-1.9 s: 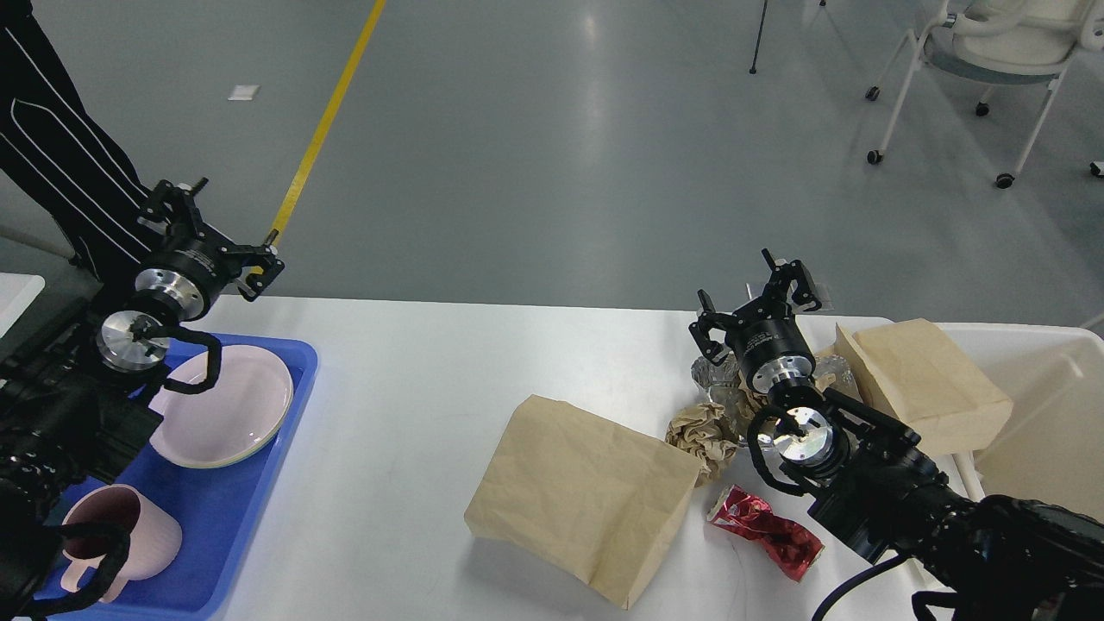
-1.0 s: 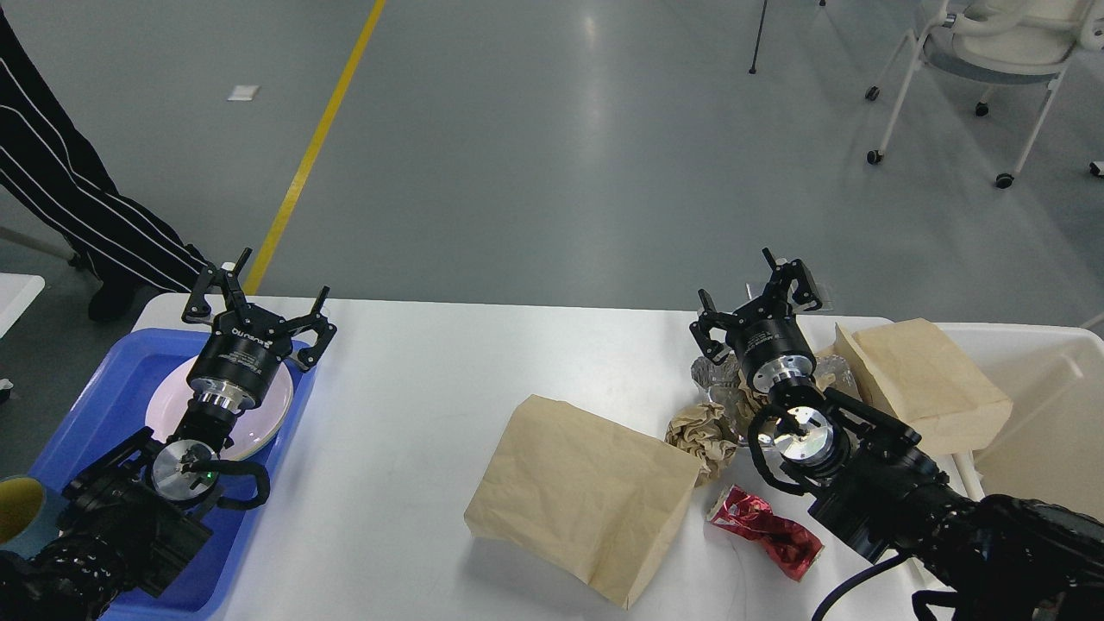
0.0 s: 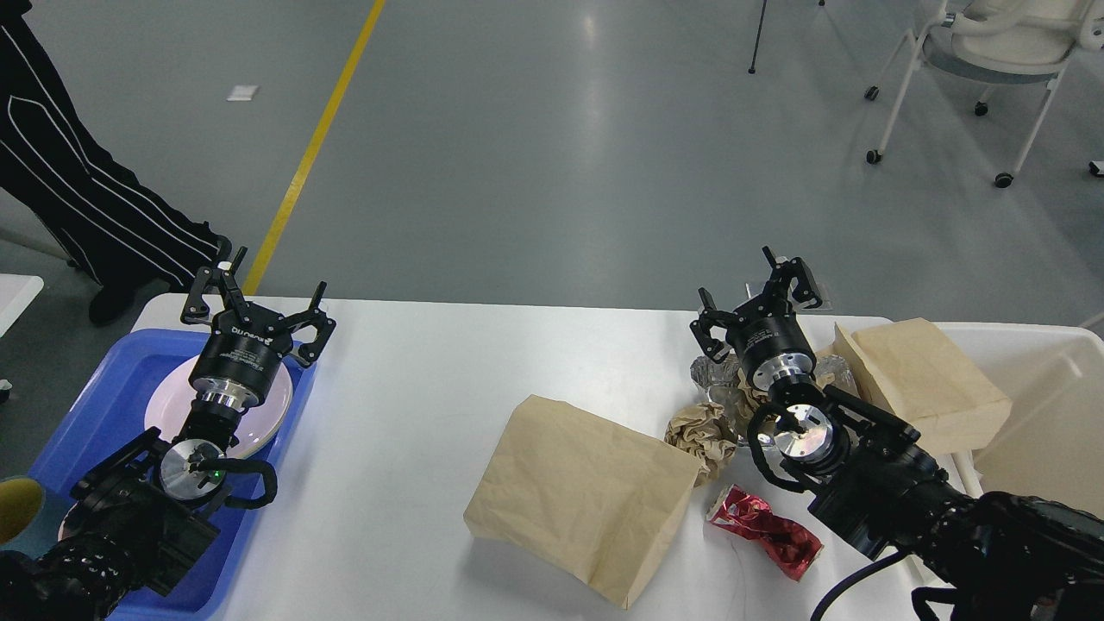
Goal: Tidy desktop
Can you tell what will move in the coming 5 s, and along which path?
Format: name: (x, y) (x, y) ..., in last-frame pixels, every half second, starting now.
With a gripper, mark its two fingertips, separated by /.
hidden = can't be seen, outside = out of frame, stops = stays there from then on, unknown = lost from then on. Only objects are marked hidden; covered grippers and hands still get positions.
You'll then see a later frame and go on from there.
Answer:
robot's right gripper: (767, 249)/(709, 286) (775, 115)/(729, 174) (730, 50)/(749, 114) (759, 99)/(797, 160) (767, 265)/(843, 305) (776, 398)/(864, 445) (715, 431)/(787, 482) (691, 443)/(761, 493) (676, 485)/(748, 528) (678, 481)/(746, 525) (640, 510)/(699, 557)

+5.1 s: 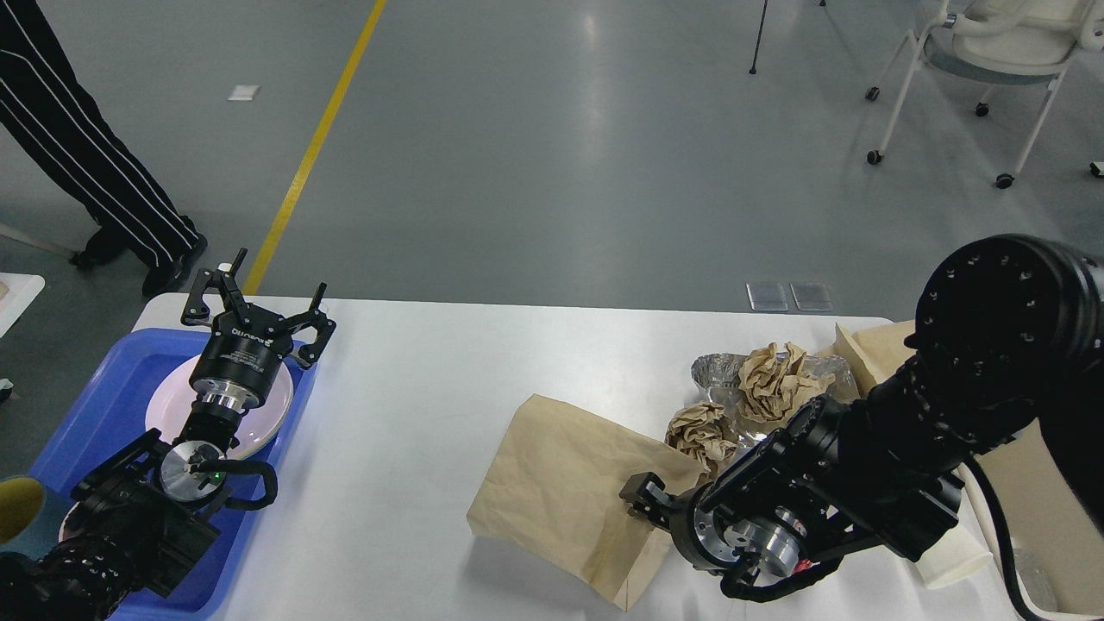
large brown paper bag: (583, 497) (585, 502) (591, 511) (577, 474) (565, 373) (677, 257) (907, 177) (1004, 298) (1098, 415) (1070, 464) (1046, 530)
robot's right gripper: (637, 509)/(694, 556) (641, 524)/(641, 524) (639, 533)/(639, 533) (629, 483)/(629, 483) (611, 367)/(611, 367) (708, 234)/(708, 234) (1029, 151)/(1029, 151) outside outside outside outside

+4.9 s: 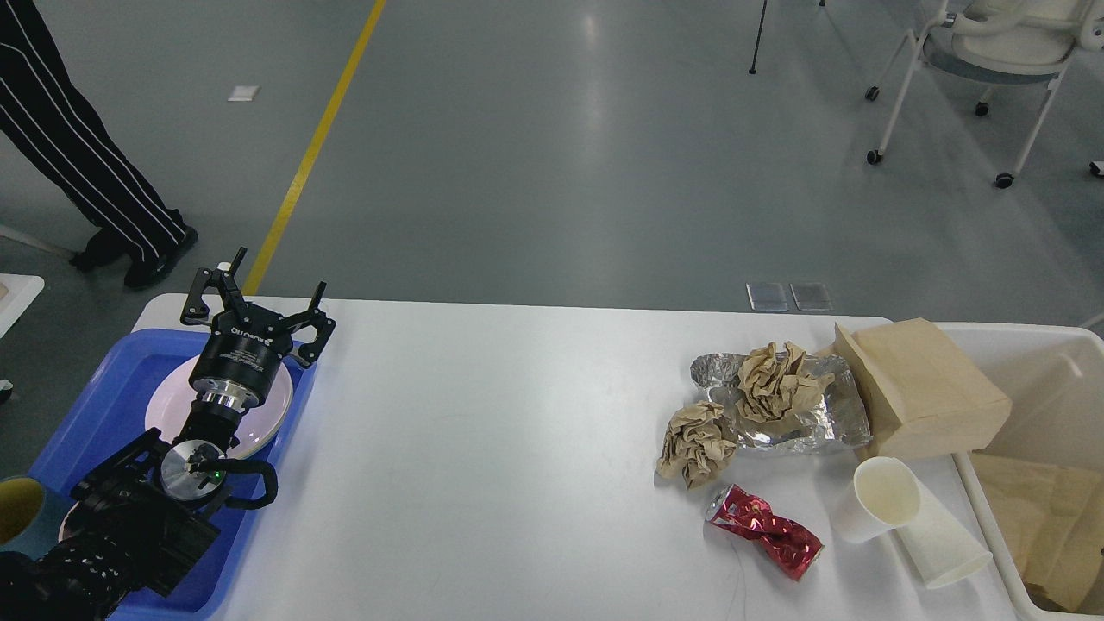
silver foil tray: (783, 402) (783, 402) (783, 402) (783, 402) (783, 402) (783, 402) (783, 402) (783, 402) (794, 408) (816, 410) (811, 396)
large crumpled brown paper wad: (778, 383) (778, 383) (778, 383) hidden (778, 383) (778, 383) (778, 383) (778, 383) (790, 391) (819, 388) (810, 376)
robot's right gripper: outside outside (766, 268)/(840, 295) (655, 411)/(735, 419) (830, 307)/(890, 350) (882, 344)/(955, 350) (866, 381)/(936, 385) (855, 396)/(913, 396) (876, 414)/(920, 414) (903, 418)/(903, 418) (894, 404)/(894, 404)

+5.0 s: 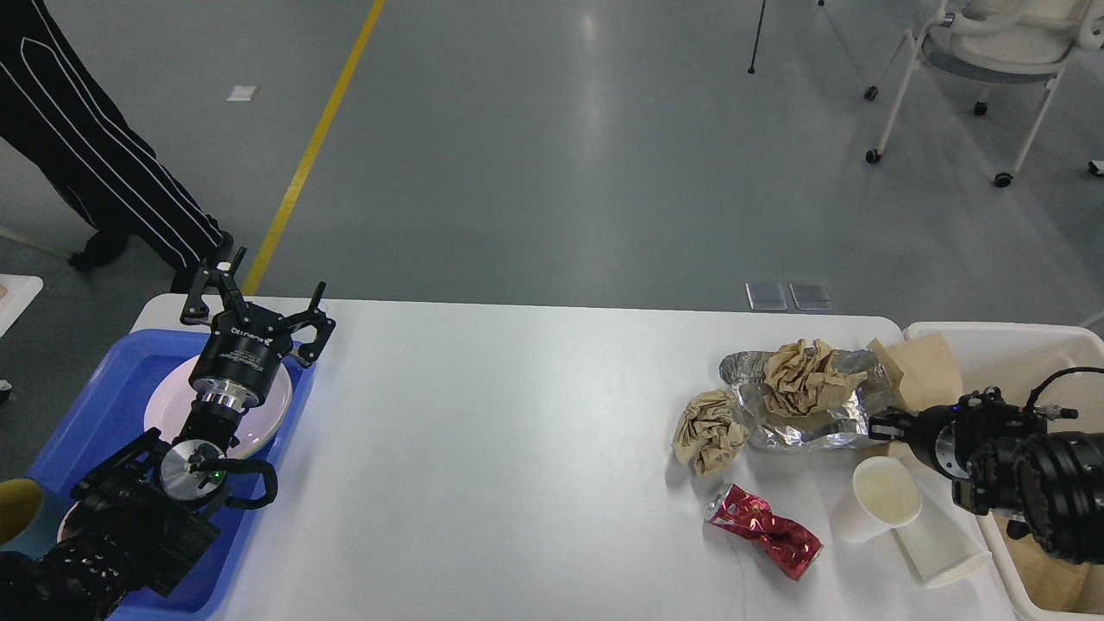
small brown paper bag: (921, 393) (976, 339) (888, 260) (858, 232) hidden hidden hidden hidden hidden hidden hidden
silver foil tray: (809, 400) (848, 321) (745, 236) (708, 230) (917, 283) (1068, 350) (1054, 392) (1008, 440) (1000, 455) stops
large crumpled brown paper wad: (809, 379) (824, 313) (726, 212) (649, 222) (873, 269) (1043, 339) (1018, 382) (1010, 478) (985, 485) stops
robot's right gripper: (892, 406)/(892, 406) (944, 340)/(944, 340) (850, 240)/(850, 240) (792, 221)/(792, 221) (1050, 275)/(1050, 275) outside outside outside (1085, 329)/outside (889, 156)/(956, 187) (740, 369)/(819, 385)

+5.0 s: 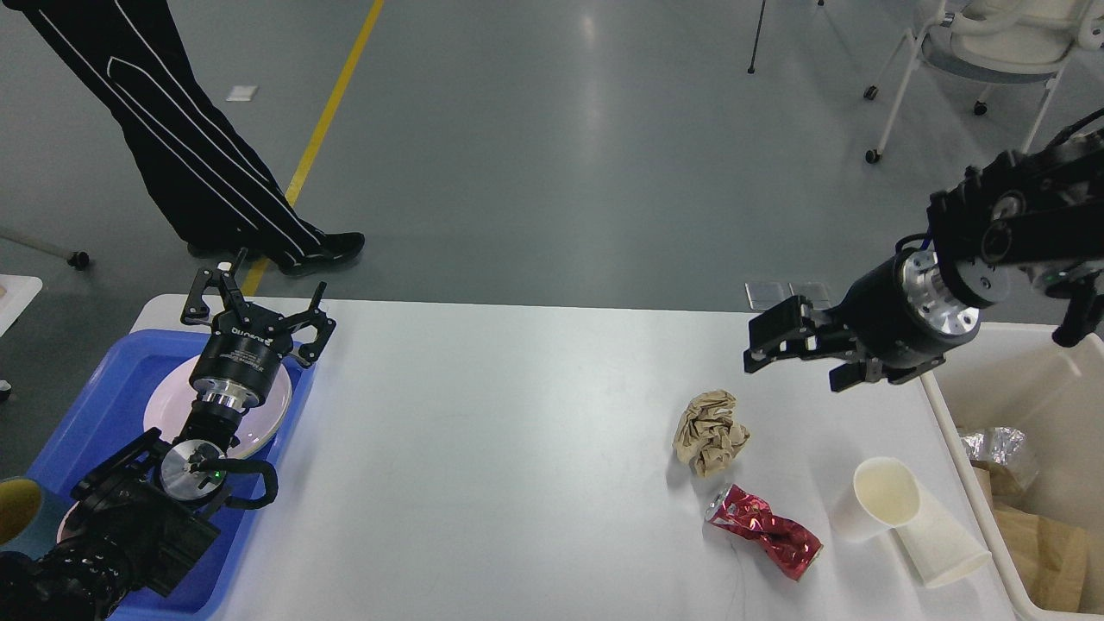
white paper cup: (876, 499) (876, 499) (876, 499) (876, 499) (876, 499) (876, 478) (862, 418) (833, 338) (870, 268) hidden hidden
robot's right gripper: (741, 366)/(820, 382) (806, 358)/(881, 383) (946, 408)/(1018, 451) (893, 459)/(961, 500) (895, 482)/(915, 491) (906, 492)/(906, 492) (899, 463)/(899, 463) (769, 279)/(769, 279) (885, 258)/(885, 258) outside outside

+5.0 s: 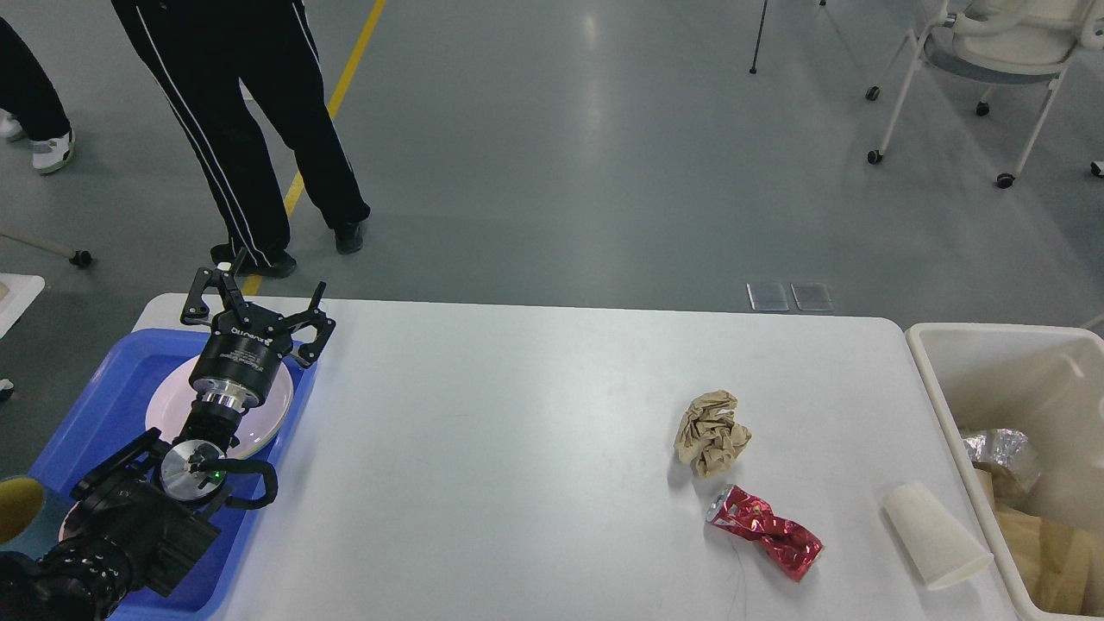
white paper cup: (935, 533) (935, 533) (935, 533) (935, 533) (935, 533) (935, 533) (935, 533) (930, 535) (934, 532) (950, 507) (969, 396)
robot's right gripper: outside outside (978, 179)/(1037, 226) (737, 352)/(811, 389) (781, 398)/(855, 434) (934, 466)/(996, 533) (933, 506)/(970, 582) (921, 526)/(921, 526) (915, 517)/(915, 517) (954, 454)/(954, 454) (966, 372)/(966, 372)

